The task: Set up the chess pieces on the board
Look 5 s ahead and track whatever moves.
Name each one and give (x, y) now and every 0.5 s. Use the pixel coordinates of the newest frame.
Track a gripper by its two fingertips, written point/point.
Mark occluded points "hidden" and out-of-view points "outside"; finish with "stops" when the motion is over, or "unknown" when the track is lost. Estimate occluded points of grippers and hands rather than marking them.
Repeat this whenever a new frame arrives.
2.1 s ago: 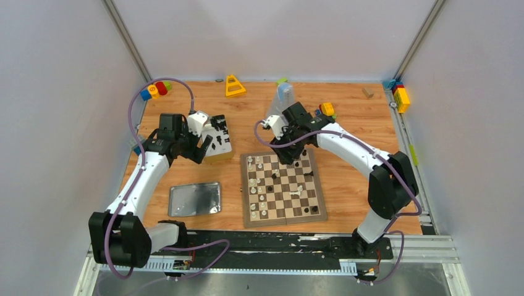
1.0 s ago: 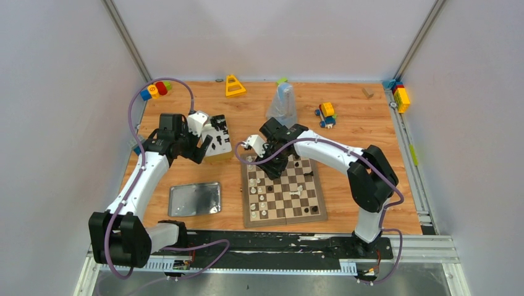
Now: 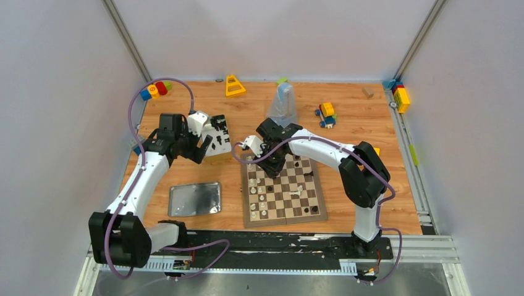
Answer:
robot's right gripper: (271, 176)/(272, 173) (271, 177)/(273, 173) (271, 177)/(273, 174) (274, 176)/(276, 173) (292, 160)/(295, 158) (305, 160)/(307, 158) (303, 160)/(305, 157) (303, 161)/(305, 159) (302, 162)/(306, 159) (297, 160)/(306, 151) (272, 188)/(275, 175)

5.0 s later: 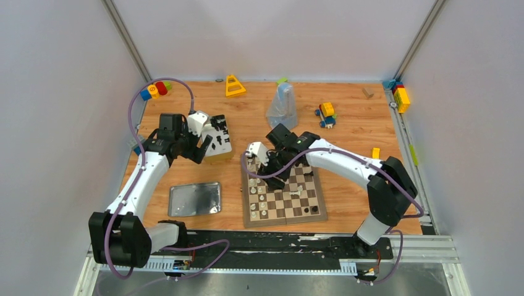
robot's right gripper: (272, 189)/(275, 176) (272, 193)/(274, 183) (269, 191)/(271, 184) (271, 187)/(271, 186) (291, 167)/(292, 166) (297, 170)/(298, 169) (298, 171)/(298, 170) (298, 173)/(301, 169) (297, 171)/(302, 163) (298, 185)/(303, 175) (297, 188)/(302, 181)

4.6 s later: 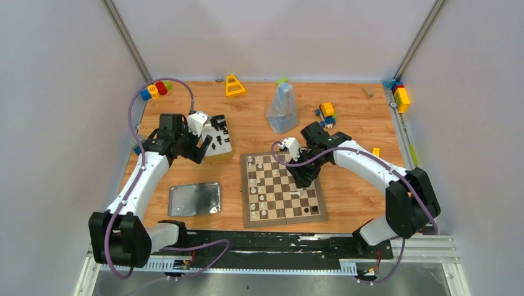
white chess piece: (300, 188) (300, 188) (300, 186) (285, 178) (262, 171) (252, 173) (251, 175) (251, 175) hidden (251, 175) (251, 175)
robot's left gripper: (184, 143)/(204, 154) (184, 143)/(204, 154) (184, 143)/(204, 154) (183, 144)/(203, 154) (170, 145)/(192, 153) stops
robot's right gripper: (298, 187)/(303, 178) (298, 188)/(301, 181) (299, 186)/(300, 184) (289, 174)/(290, 172) (258, 169)/(259, 167) (253, 172)/(253, 170) (251, 173)/(251, 171) (251, 175)/(252, 173) (251, 175)/(253, 168) (263, 164)/(265, 156) (262, 176)/(264, 169)

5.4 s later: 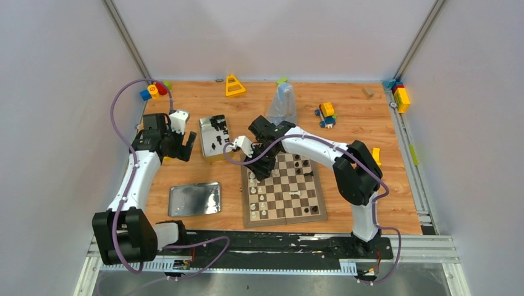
robot's right gripper: (259, 180)/(261, 173) (258, 183)/(259, 177) (258, 181)/(259, 179) (260, 181)/(260, 179) (261, 182)/(261, 180) (260, 184)/(261, 180) (260, 180)/(262, 173) (275, 167)/(279, 158) (275, 171)/(279, 163) (275, 173)/(277, 168) (271, 173)/(271, 172)

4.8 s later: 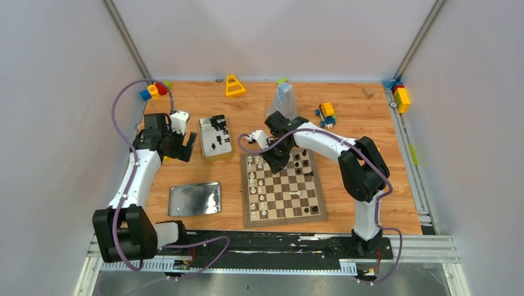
robot's right gripper: (274, 173)/(274, 171) (263, 172)/(264, 170) (261, 175)/(261, 174) (260, 175)/(261, 173) (259, 177)/(261, 171) (265, 171)/(269, 161) (296, 192)/(301, 179) (297, 193)/(301, 183) (296, 193)/(299, 187) (296, 194)/(299, 189) (297, 196)/(299, 192)

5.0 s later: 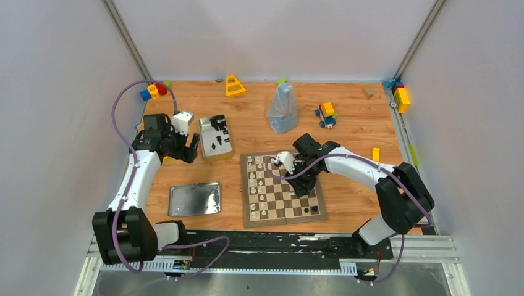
tall white chess piece: (295, 193) (292, 189) (277, 164) (268, 147) (269, 146) (269, 145) (269, 144) (267, 146) hidden hidden (253, 198)
robot's left gripper: (176, 148)/(196, 155) (187, 144)/(205, 154) (232, 136)/(241, 153) (261, 133)/(266, 147) (267, 137)/(271, 145) (269, 140)/(272, 146) (271, 140)/(272, 143) (267, 143)/(268, 144) (255, 175)/(255, 177) (255, 193)/(255, 195) (254, 195)/(255, 197)
robot's right gripper: (297, 196)/(299, 192) (295, 190)/(296, 186) (277, 156)/(279, 153) (271, 148)/(272, 145) (272, 146)/(273, 143) (273, 145)/(274, 142) (273, 145)/(274, 142) (275, 149)/(279, 140) (304, 149)/(311, 141) (309, 151)/(317, 144) (309, 152)/(317, 144)

